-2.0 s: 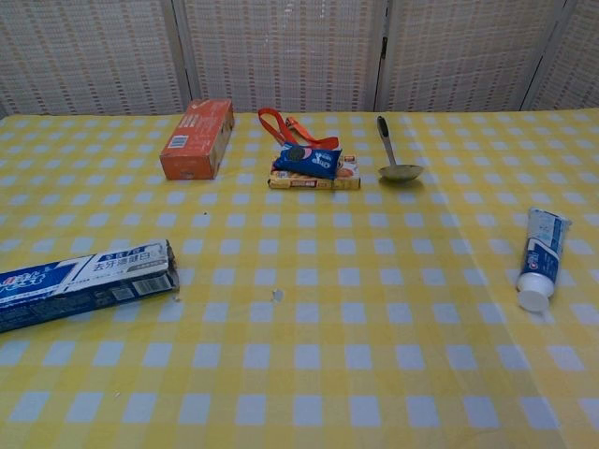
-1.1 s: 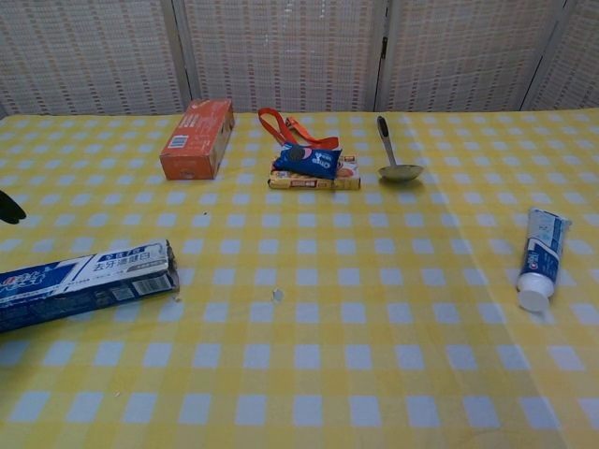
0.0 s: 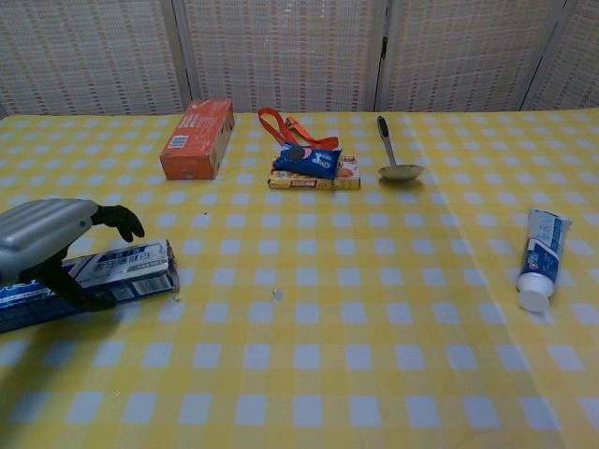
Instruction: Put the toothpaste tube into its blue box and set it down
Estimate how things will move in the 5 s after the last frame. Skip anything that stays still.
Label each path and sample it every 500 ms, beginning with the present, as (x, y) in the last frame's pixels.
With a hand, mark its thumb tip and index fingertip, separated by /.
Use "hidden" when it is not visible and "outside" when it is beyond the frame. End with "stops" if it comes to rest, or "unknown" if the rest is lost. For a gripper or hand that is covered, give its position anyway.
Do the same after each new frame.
blue toothpaste box: (69, 288) (69, 290) (67, 292) (61, 289) (54, 286) (42, 276) (37, 275) (35, 274) (31, 273) (26, 266) (25, 265)
blue and white toothpaste tube: (542, 258) (542, 258) (542, 258) (542, 258) (542, 258) (542, 258) (542, 258) (542, 258) (533, 254) (526, 232) (517, 191)
left robot hand: (116, 304)/(143, 236) (125, 305)/(146, 249) (125, 299)/(137, 247) (117, 300)/(128, 246) (108, 299)/(120, 243) (96, 290)/(107, 235) (91, 289)/(102, 234) (89, 289)/(100, 234) (85, 287)/(96, 233) (81, 281)/(90, 225) (78, 281)/(88, 225)
right robot hand: outside outside outside outside (597, 210)/(533, 169) (576, 253)/(502, 213) (572, 280)/(503, 244) (562, 282)/(517, 259) (538, 278)/(497, 255) (524, 246)/(506, 225) (524, 189)/(515, 156)

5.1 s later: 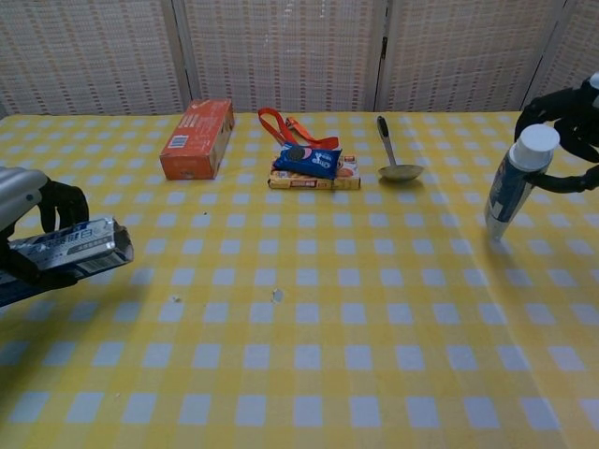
blue toothpaste box: (25, 265) (36, 267) (88, 270) (140, 237) (166, 225) (183, 216) (179, 199) (175, 197) (172, 198) (176, 205) (178, 209)
blue and white toothpaste tube: (515, 183) (502, 101) (473, 18) (436, 21) (396, 23) (379, 19) (362, 27) (348, 36) (345, 38) (355, 33) (353, 39)
left robot hand: (78, 281)/(88, 224) (88, 273)/(97, 219) (147, 253)/(148, 188) (196, 218)/(188, 149) (225, 206)/(216, 133) (242, 201)/(233, 131) (239, 184)/(230, 111) (236, 185)/(229, 110) (233, 188)/(227, 114) (237, 191)/(230, 116) (240, 193)/(233, 119)
right robot hand: (524, 178)/(517, 142) (529, 82)/(535, 37) (534, 0)/(510, 0) (490, 0)/(464, 0) (447, 0)/(428, 0) (436, 0)/(413, 0) (419, 0)/(398, 0) (400, 0)/(383, 0) (397, 0)/(382, 0) (406, 0)/(391, 0) (401, 0)/(389, 0)

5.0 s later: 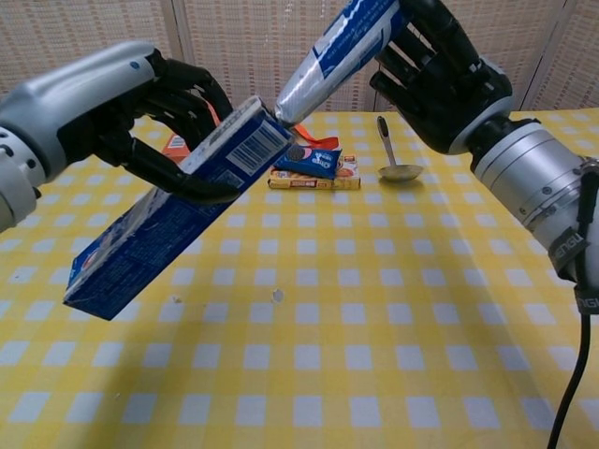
blue toothpaste box: (178, 209) (165, 208) (153, 201) (154, 181) (155, 148) (151, 121) (140, 97) (136, 85) (151, 97) (150, 96) (163, 95)
blue and white toothpaste tube: (353, 39) (349, 47) (335, 59) (293, 75) (256, 73) (248, 51) hidden hidden hidden hidden hidden
left robot hand: (240, 193)/(233, 119) (232, 192)/(227, 120) (225, 185)/(220, 116) (227, 162)/(218, 91) (229, 126)/(216, 51) (222, 95)/(207, 19) (201, 59)/(187, 0) (194, 37)/(178, 0) (207, 63)/(189, 0) (206, 64)/(188, 0) (216, 65)/(195, 0)
right robot hand: (401, 0)/(389, 0) (401, 3)/(391, 0) (385, 17)/(384, 8) (339, 39)/(351, 29) (311, 40)/(332, 27) (328, 12)/(344, 0) (346, 6)/(314, 0) (389, 33)/(346, 0) (377, 40)/(323, 0) (339, 66)/(297, 0) (295, 115)/(259, 0)

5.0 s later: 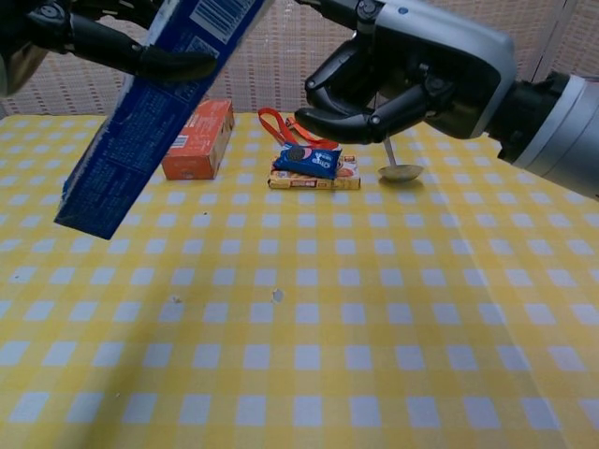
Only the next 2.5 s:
blue toothpaste box: (163, 95) (158, 84) (136, 153) (152, 233) (180, 275) (183, 284)
left robot hand: (216, 65)/(195, 0) (197, 51)/(172, 0) (169, 148)/(152, 59) (178, 243)/(181, 169) (193, 293)/(217, 210) (175, 286)/(209, 166)
right robot hand: (295, 115)/(259, 0) (318, 70)/(264, 0) (454, 99)/(417, 82) (597, 117)/(565, 69) outside outside

